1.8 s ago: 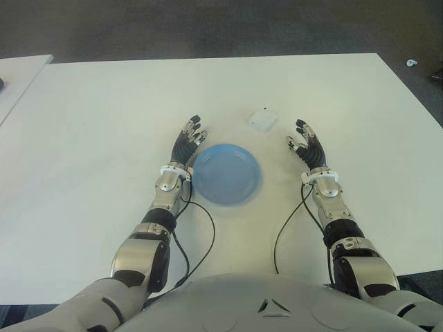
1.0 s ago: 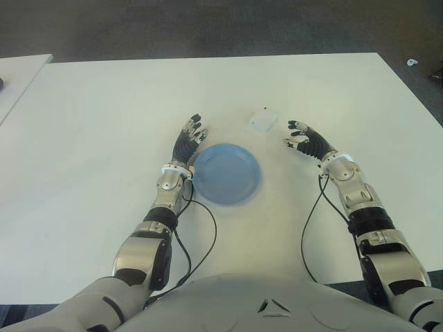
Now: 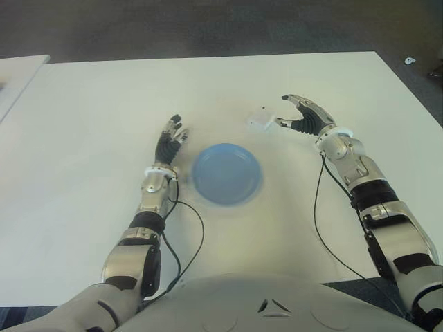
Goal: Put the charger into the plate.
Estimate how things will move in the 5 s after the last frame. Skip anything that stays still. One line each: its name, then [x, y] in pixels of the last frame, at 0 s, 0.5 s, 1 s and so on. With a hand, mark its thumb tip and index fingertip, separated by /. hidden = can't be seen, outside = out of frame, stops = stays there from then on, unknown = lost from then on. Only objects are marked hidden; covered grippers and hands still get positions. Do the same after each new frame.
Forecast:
white charger: [261, 120] [262, 120] [262, 120] [262, 120] [262, 120] [259, 121] [251, 123] [249, 123] [247, 124] [254, 125] [257, 127]
left robot hand: [187, 130]/[176, 116] [170, 128]/[156, 116] [168, 128]/[154, 116] [165, 127]/[151, 116] [163, 127]/[149, 116] [165, 127]/[151, 115] [167, 127]/[154, 115] [168, 127]/[154, 115] stops
right robot hand: [276, 120]/[282, 98] [269, 118]/[276, 93] [270, 119]/[277, 94] [271, 120]/[278, 95] [270, 124]/[277, 100] [261, 140]/[266, 116] [256, 145]/[260, 120] [254, 146]/[258, 120] [253, 147]/[256, 121] [265, 151]/[264, 126] [285, 169]/[281, 139]

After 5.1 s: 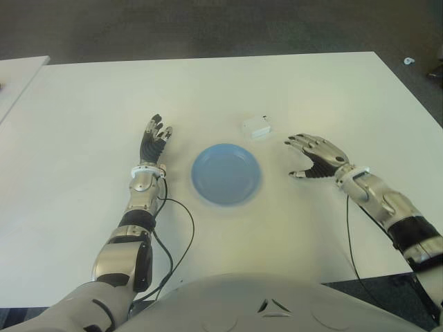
white charger: [257, 127] [257, 127] [257, 127] [257, 127] [258, 127] [258, 128] [257, 130] [260, 132] [262, 133] [266, 133] [272, 136]
blue plate: [226, 174] [226, 174] [226, 174] [226, 174] [228, 174] [227, 174] [234, 165] [233, 158] [232, 157] [230, 154] [233, 149]
right robot hand: [289, 174]/[284, 142] [291, 185]/[284, 149] [284, 178]/[278, 142] [277, 171]/[273, 134] [257, 151]/[253, 117] [248, 150]/[247, 119] [245, 149]/[244, 123] [249, 144]/[246, 122] [252, 143]/[247, 122] [256, 144]/[252, 122] [261, 146]/[258, 124]

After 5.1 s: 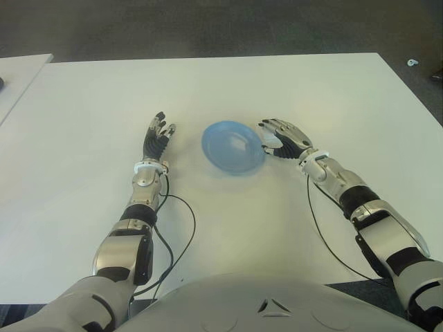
white charger: [273, 136] [279, 140] [282, 144] [284, 148] [284, 150] [284, 151] [284, 152] [280, 156] [276, 164] [274, 169] [278, 172]
right robot hand: [262, 146]/[259, 124] [267, 149]/[263, 127] [271, 152]/[267, 130] [269, 160]/[270, 132] [270, 161]/[271, 133] [271, 162]/[273, 133] [269, 162]/[272, 134] [267, 169]/[269, 140] [265, 182]/[266, 150] [265, 191]/[266, 156] [268, 193]/[271, 159]

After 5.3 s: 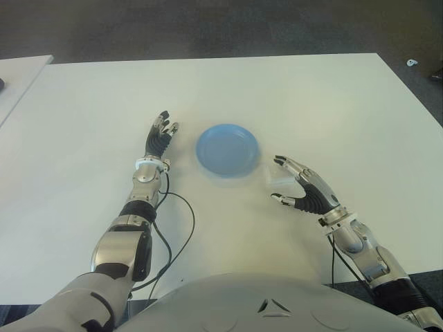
right robot hand: [271, 195]/[274, 160] [281, 170]/[295, 127] [282, 175]/[290, 124] [279, 177]/[284, 127] [278, 178]/[281, 132] [282, 182]/[280, 143] [286, 185]/[278, 154] [288, 188]/[279, 159] [289, 186]/[279, 158] [287, 179]/[279, 150] [284, 174]/[277, 143]

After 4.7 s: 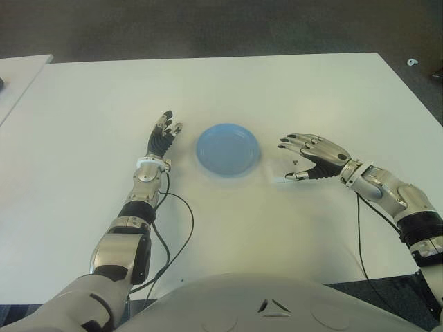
right robot hand: [285, 176]/[278, 146] [282, 172]/[276, 140] [279, 170]/[272, 138] [277, 170]/[271, 139] [276, 175]/[269, 144] [274, 177]/[268, 147] [276, 180]/[269, 150] [276, 183]/[269, 153] [278, 184]/[271, 156] stops

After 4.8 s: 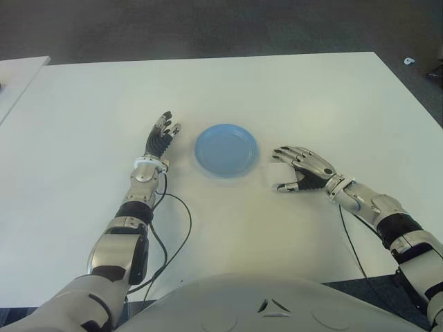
white charger: [282, 175] [282, 172] [282, 170] [282, 177] [283, 185] [288, 187] [292, 185] stops
right robot hand: [277, 189]/[272, 156] [275, 184]/[272, 153] [275, 182]/[272, 151] [274, 189]/[273, 160] [281, 198]/[278, 169] [293, 201]/[285, 170] [299, 199]/[288, 168] stops

